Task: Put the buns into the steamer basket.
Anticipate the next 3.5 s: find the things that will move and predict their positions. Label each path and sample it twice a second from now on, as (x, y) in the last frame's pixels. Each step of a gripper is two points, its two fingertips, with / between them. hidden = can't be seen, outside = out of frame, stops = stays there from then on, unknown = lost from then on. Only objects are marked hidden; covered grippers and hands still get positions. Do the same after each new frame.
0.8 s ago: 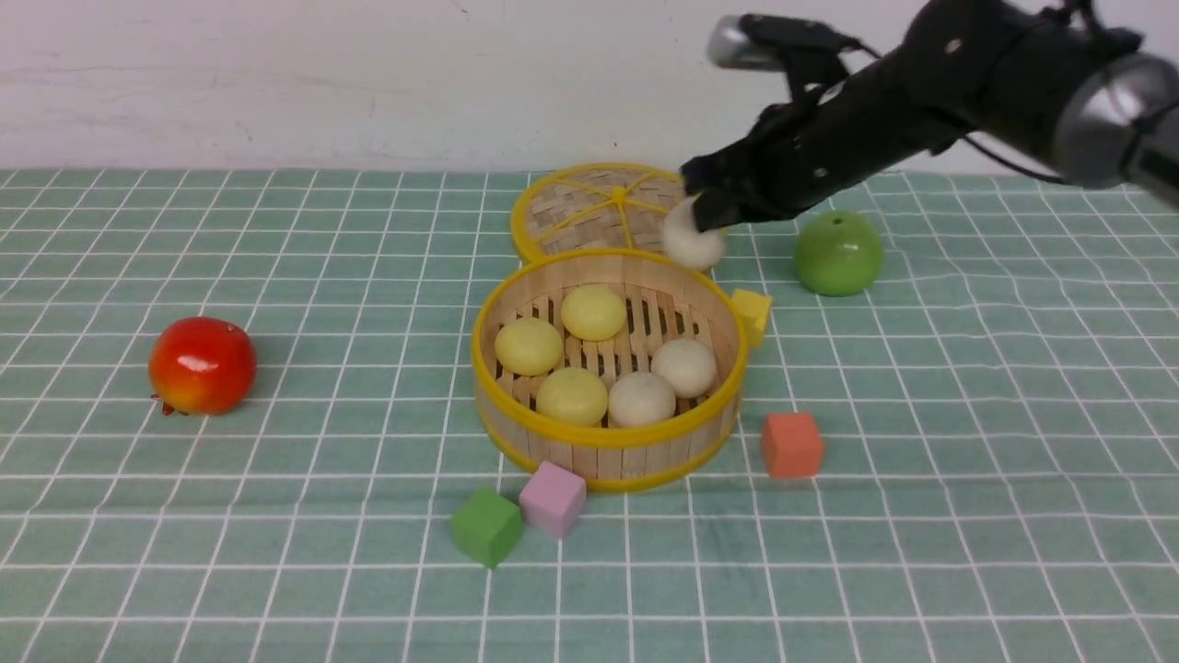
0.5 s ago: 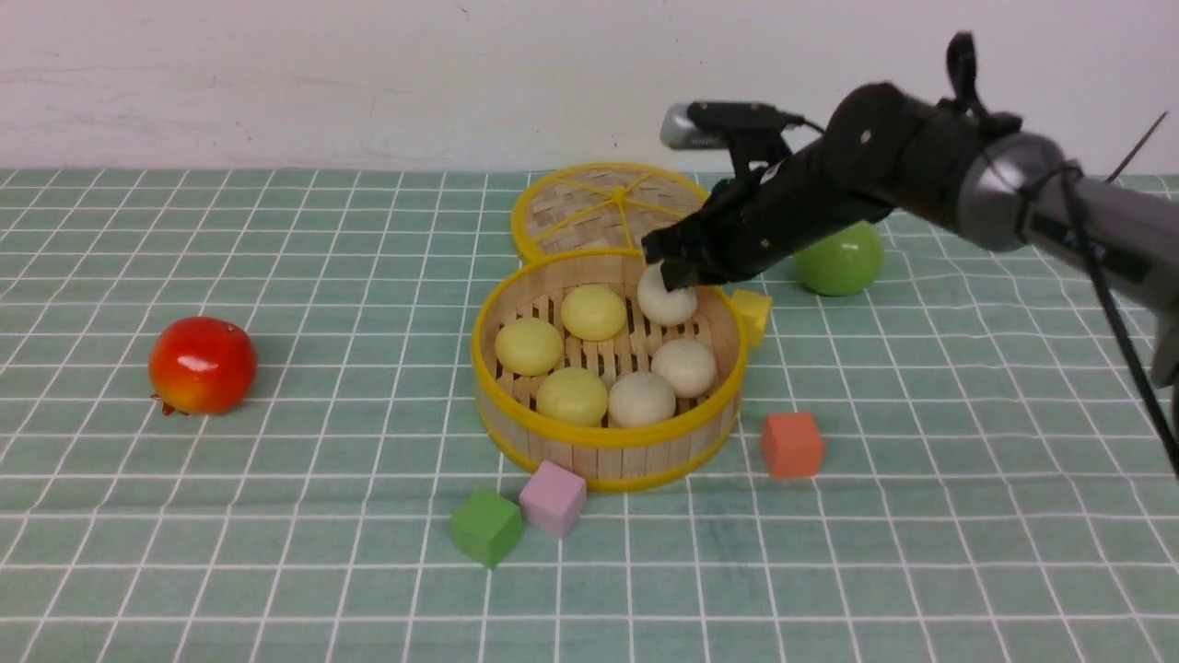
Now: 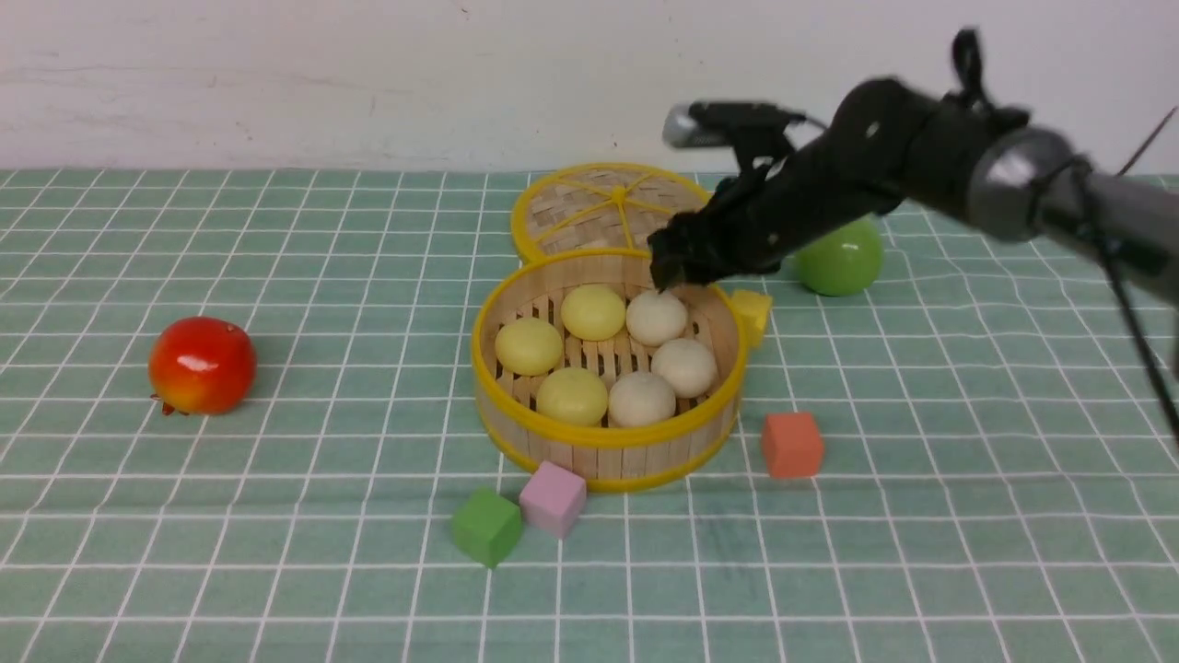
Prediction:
robot's right gripper: (658, 274)/(697, 269) (888, 138)/(911, 135) (1131, 395)/(1131, 395) outside outside outside stops

